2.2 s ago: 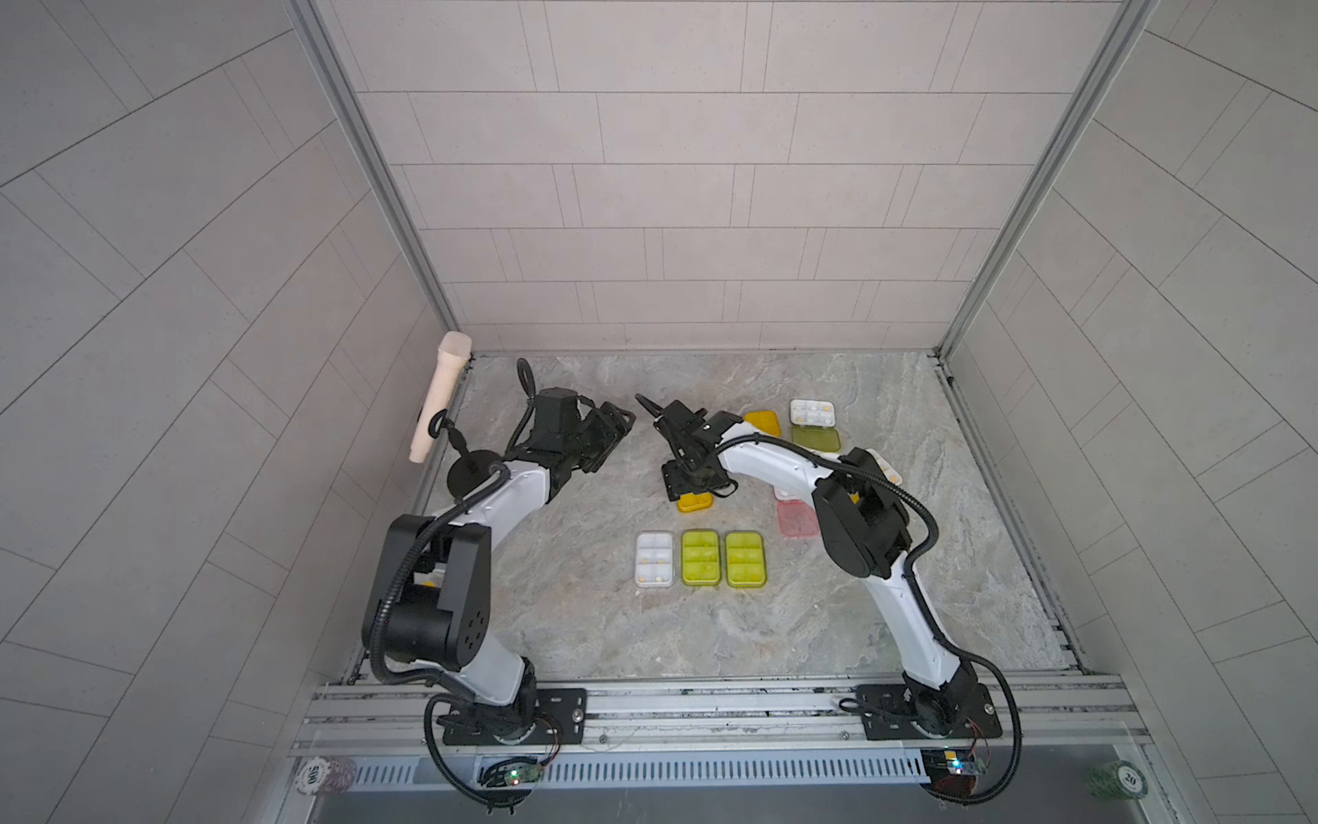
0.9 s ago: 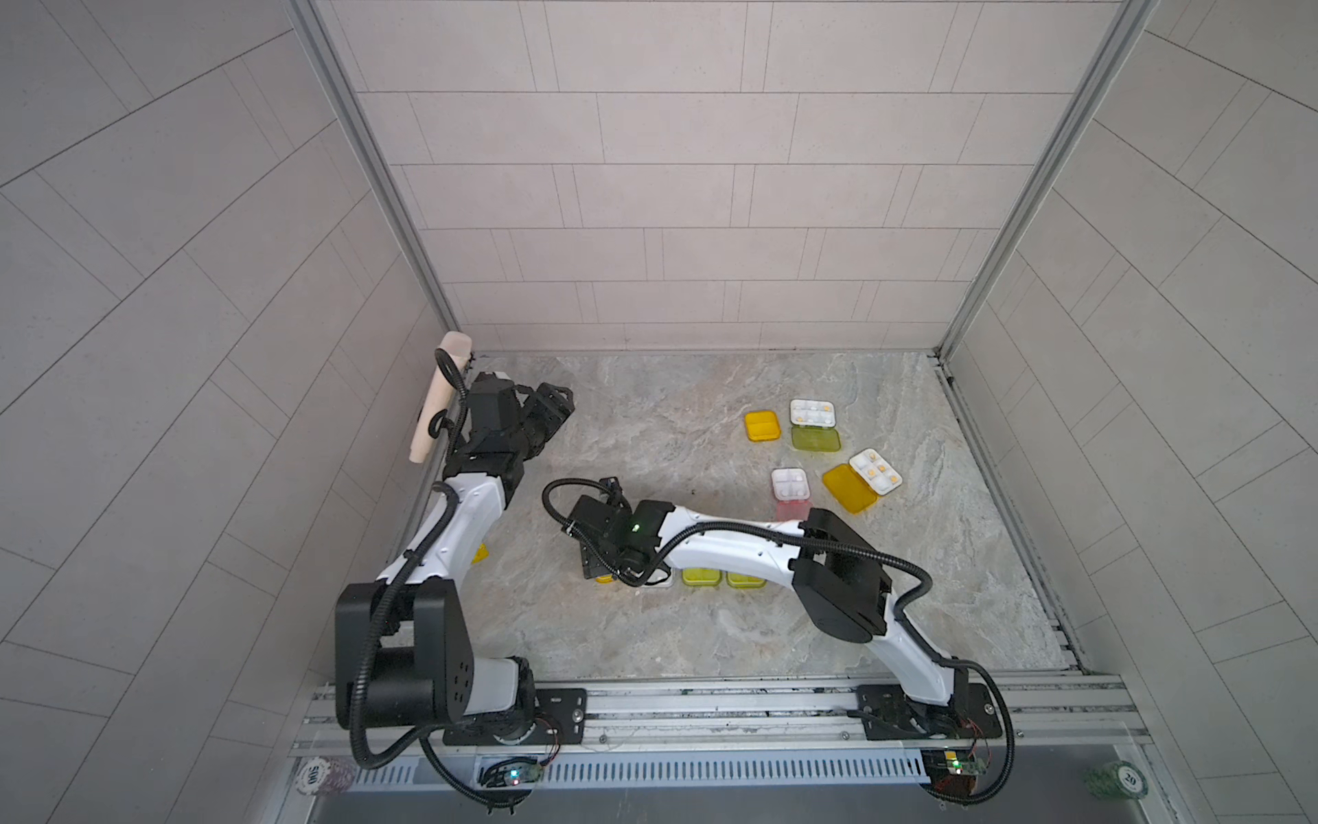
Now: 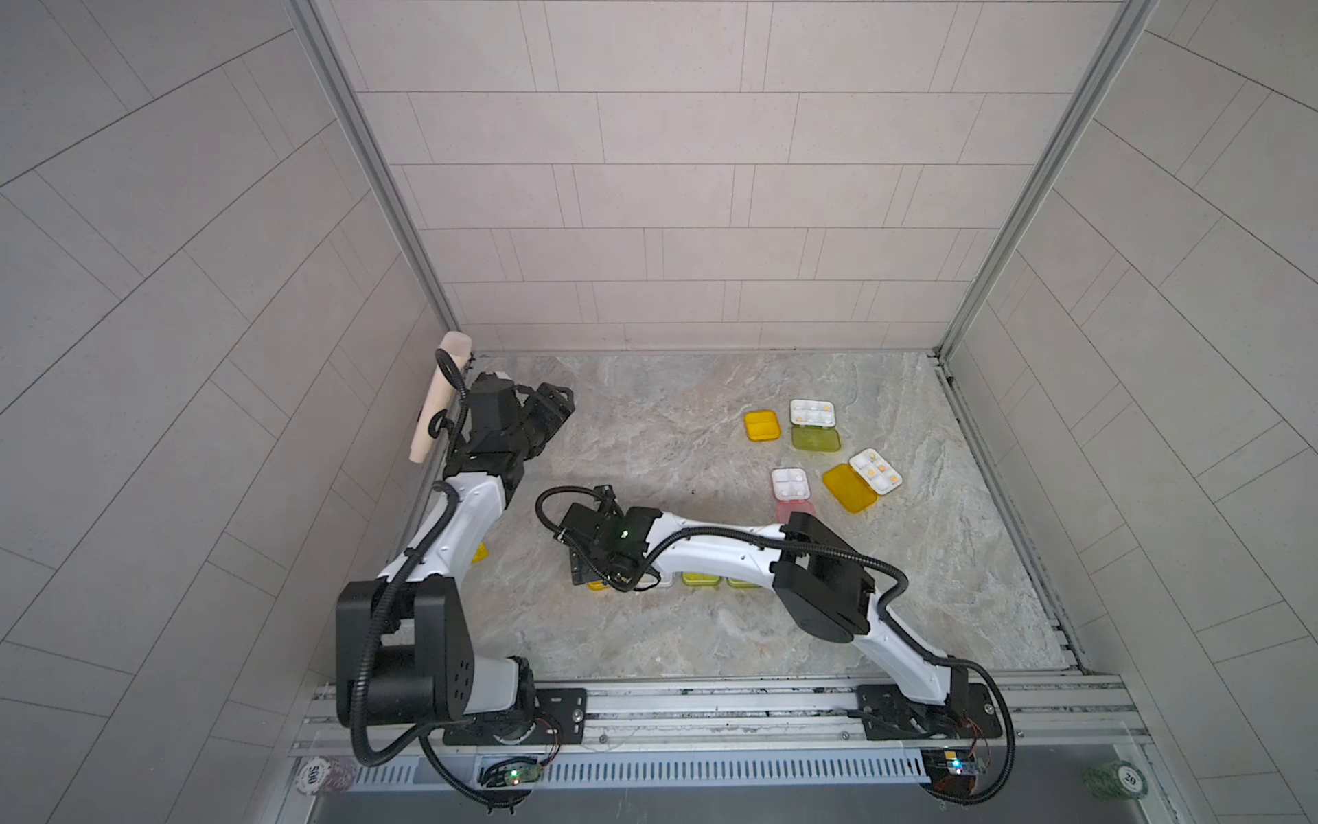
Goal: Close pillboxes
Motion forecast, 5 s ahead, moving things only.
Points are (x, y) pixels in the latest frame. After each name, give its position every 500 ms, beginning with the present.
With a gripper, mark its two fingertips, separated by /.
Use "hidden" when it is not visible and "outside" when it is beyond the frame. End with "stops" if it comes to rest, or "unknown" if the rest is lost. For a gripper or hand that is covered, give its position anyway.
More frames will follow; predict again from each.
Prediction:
left gripper: (573, 391)/(552, 383) (577, 391)/(556, 383) (622, 408)/(603, 396) (650, 422)/(630, 408) (667, 430)/(647, 416) (669, 430)/(648, 417) (688, 440)/(669, 424) (730, 460)/(714, 440) (764, 478)/(749, 456) stops
right gripper: (575, 581)/(626, 571) (601, 562)/(649, 558) (739, 484)/(783, 484) (760, 478)/(801, 480) (760, 474)/(798, 478) (739, 475)/(776, 479) (745, 480)/(782, 487) (771, 489)/(805, 504) (786, 494)/(819, 515) stops

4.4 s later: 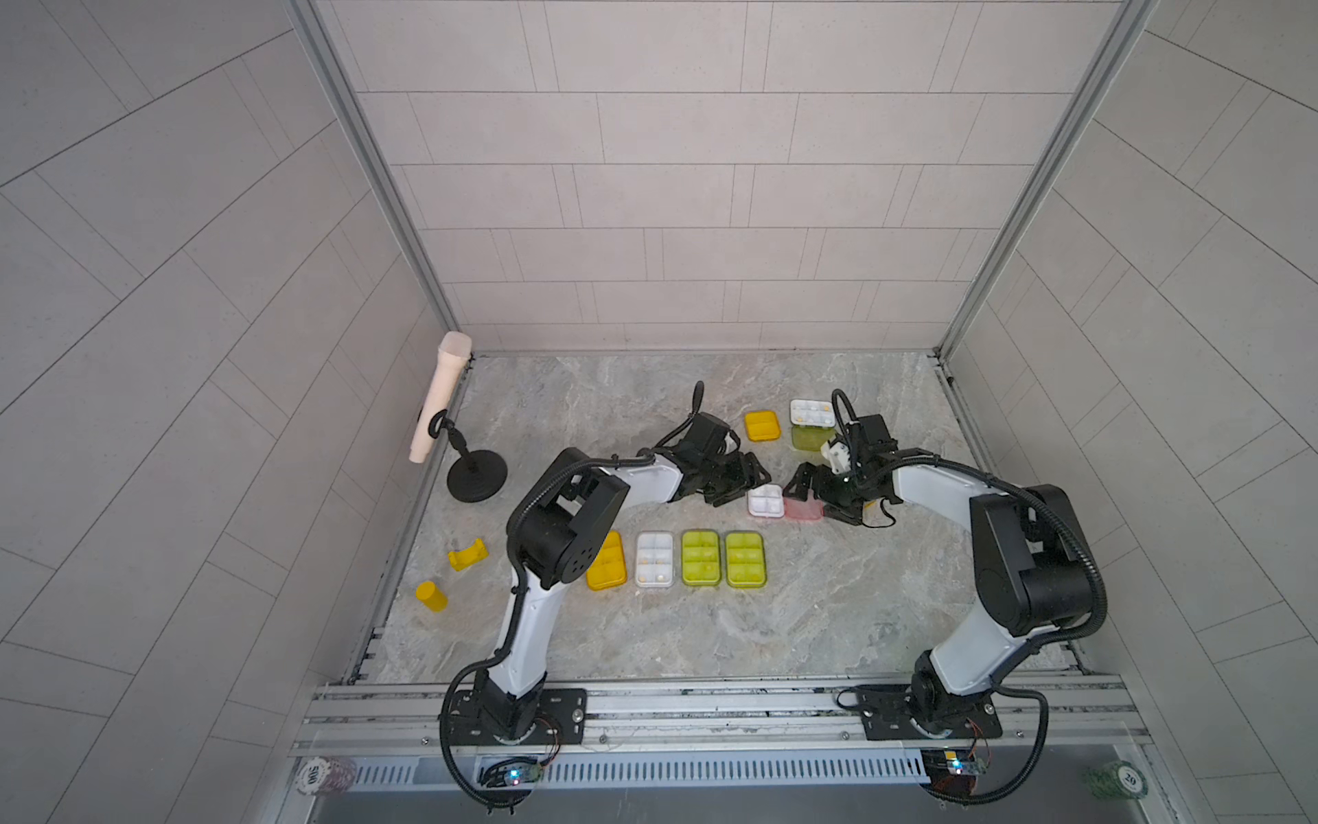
small pink pillbox: (785, 501) (781, 501) (778, 500) (775, 499) (769, 499) (761, 497) (752, 496) (748, 496) (748, 496) (748, 496) (730, 498)
left gripper: (770, 478)/(756, 457) (770, 478)/(756, 457) (770, 478)/(756, 458) (769, 481)/(754, 460) (762, 484)/(748, 461) (739, 469)/(723, 445) (714, 450)/(696, 426) (700, 440)/(681, 418) (702, 437)/(681, 417) (700, 432)/(678, 414) (696, 429)/(673, 411)
right gripper: (783, 492)/(816, 515) (781, 490)/(814, 513) (780, 487)/(813, 510) (778, 483)/(810, 506) (775, 481)/(806, 503) (761, 473)/(792, 494) (743, 468)/(775, 487) (738, 474)/(775, 486) (747, 490)/(786, 493) (741, 499)/(779, 500) (718, 503)/(755, 505)

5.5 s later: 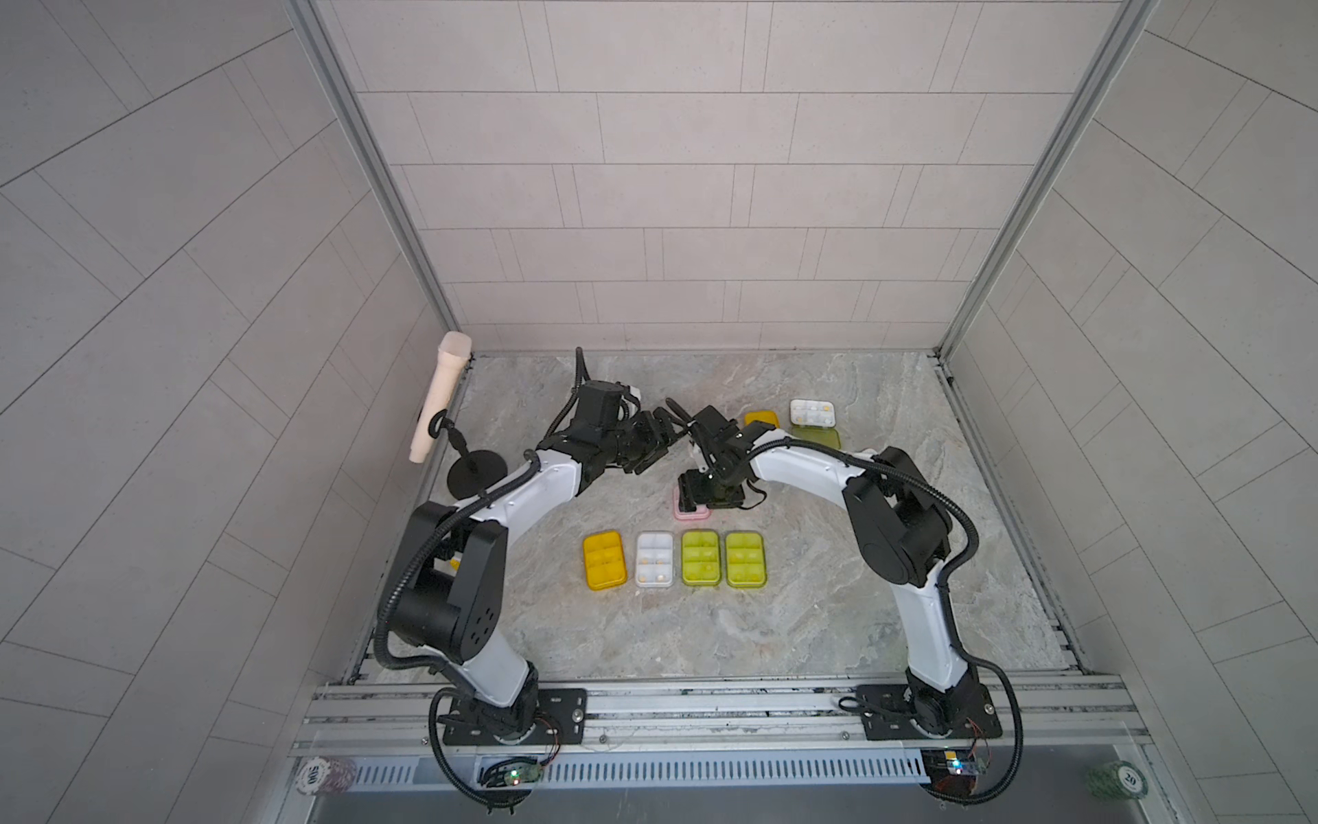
small orange square pillbox: (762, 424) (762, 424) (762, 424) (762, 424) (762, 424) (762, 424) (762, 426) (747, 459) (732, 492) (725, 501) (723, 501)
right gripper: (682, 509)/(719, 509) (700, 480)/(740, 479) (718, 451)/(761, 448) (734, 428)/(779, 424) (737, 426)/(781, 421) (739, 431)/(783, 424) (743, 433)/(781, 424) (729, 466)/(766, 459) (714, 500)/(752, 494) (704, 509)/(745, 503) (702, 511)/(745, 503)

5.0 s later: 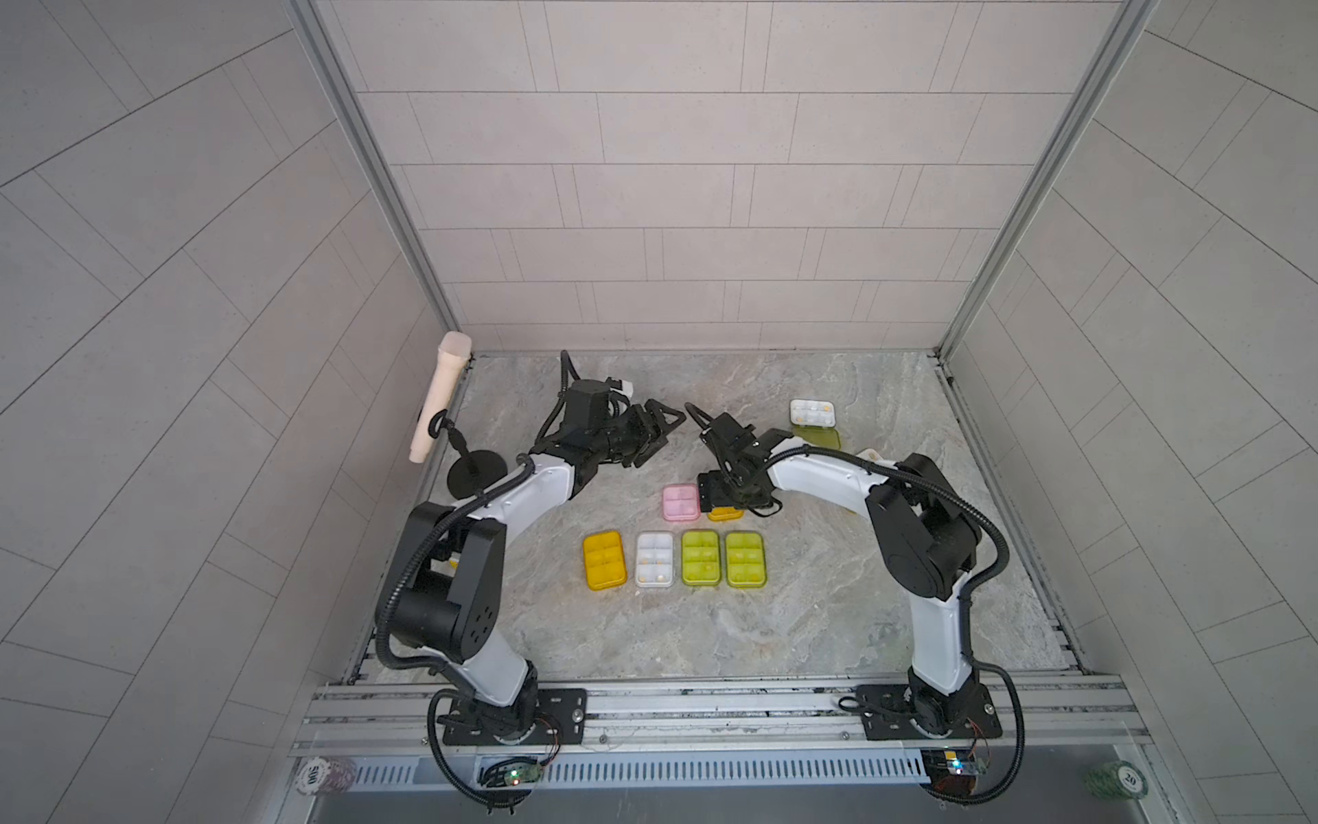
orange-lidded white pillbox: (861, 480) (861, 480) (861, 480) (861, 480) (849, 499) (837, 521) (832, 529) (829, 527) (823, 528) stops
right gripper: (702, 511)/(745, 503) (811, 440)/(849, 450) (838, 429)/(874, 447) (846, 428)/(881, 451) (830, 443)/(863, 468) (823, 461)/(858, 482) (825, 489)/(863, 510) (817, 490)/(856, 513) (793, 479)/(833, 497) (769, 477)/(810, 487) (763, 483)/(804, 491)

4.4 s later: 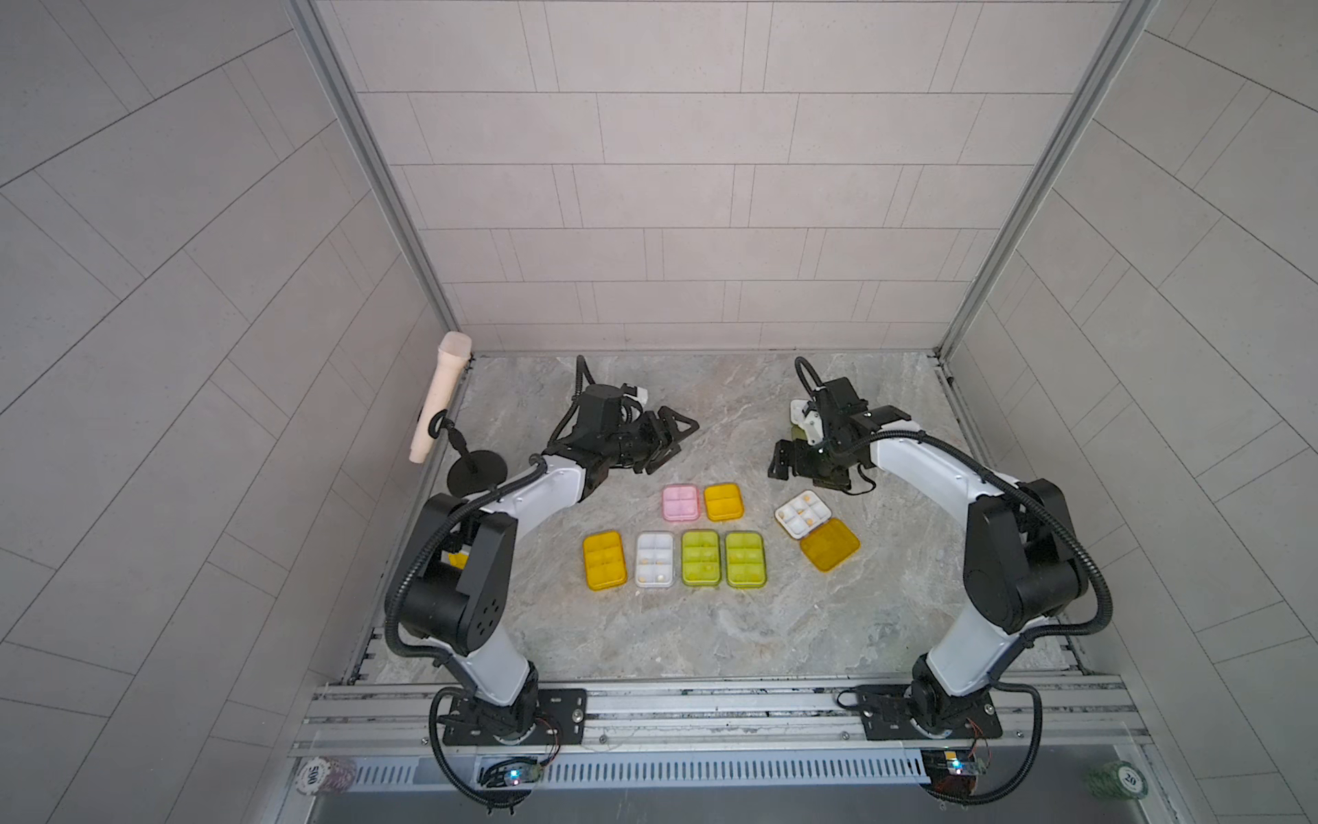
left gripper: (700, 424)/(675, 410) (702, 426)/(677, 411) (704, 428)/(679, 412) (728, 446)/(708, 426) (783, 481)/(774, 454) (795, 512)/(789, 483) (798, 517)/(791, 488) (801, 515)/(793, 486) (801, 515)/(793, 486) (787, 492)/(776, 463) (740, 453)/(725, 429)
right gripper: (770, 476)/(811, 486) (764, 482)/(805, 490) (758, 488)/(799, 495) (780, 495)/(820, 505) (823, 526)/(862, 550) (813, 537)/(848, 566) (809, 533)/(844, 564) (810, 528)/(844, 559) (811, 523)/(844, 556) (806, 503)/(839, 534) (791, 487)/(825, 517)

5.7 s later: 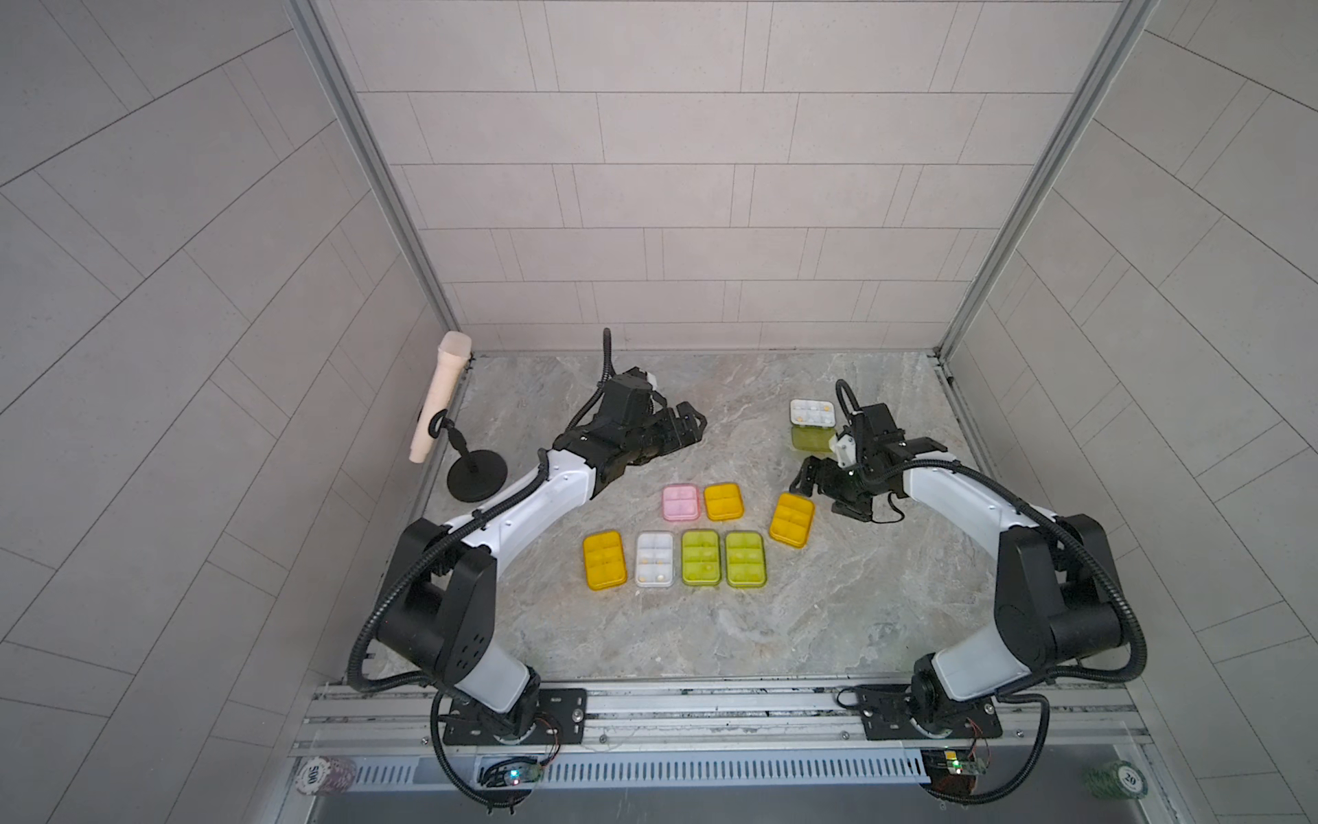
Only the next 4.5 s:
orange-lidded white pillbox: (791, 519) (791, 519) (791, 519) (791, 519) (786, 524) (795, 538) (799, 554) stops
right gripper: (791, 490)/(828, 513) (787, 511)/(830, 522) (787, 513)/(828, 520) (778, 508)/(821, 514) (768, 508)/(810, 515) (776, 523)/(816, 525) (778, 542)/(820, 542) (772, 542)/(820, 544) (794, 486)/(837, 491) (811, 441)/(851, 449)

